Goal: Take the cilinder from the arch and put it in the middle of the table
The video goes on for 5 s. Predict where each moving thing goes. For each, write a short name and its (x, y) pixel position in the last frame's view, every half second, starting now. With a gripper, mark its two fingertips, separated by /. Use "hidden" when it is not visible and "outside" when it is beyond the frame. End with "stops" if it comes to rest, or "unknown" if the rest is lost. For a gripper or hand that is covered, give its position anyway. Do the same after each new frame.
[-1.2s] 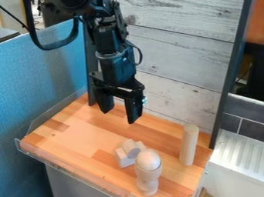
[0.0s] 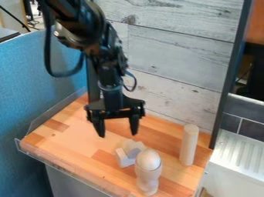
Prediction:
short wooden cylinder: (131, 149) (131, 149) (131, 149) (131, 149) (132, 149) (135, 145) (140, 129) (145, 122) (148, 123) (149, 128) (150, 131)
black robot gripper: (102, 137)/(134, 134) (112, 143)/(141, 137) (119, 145)/(145, 138) (120, 150)/(144, 143) (122, 153)/(143, 147) (129, 148)/(144, 143) (133, 130)/(148, 129) (137, 123)/(152, 125) (141, 123)/(154, 128) (141, 126)/(154, 131) (139, 125)/(156, 130)

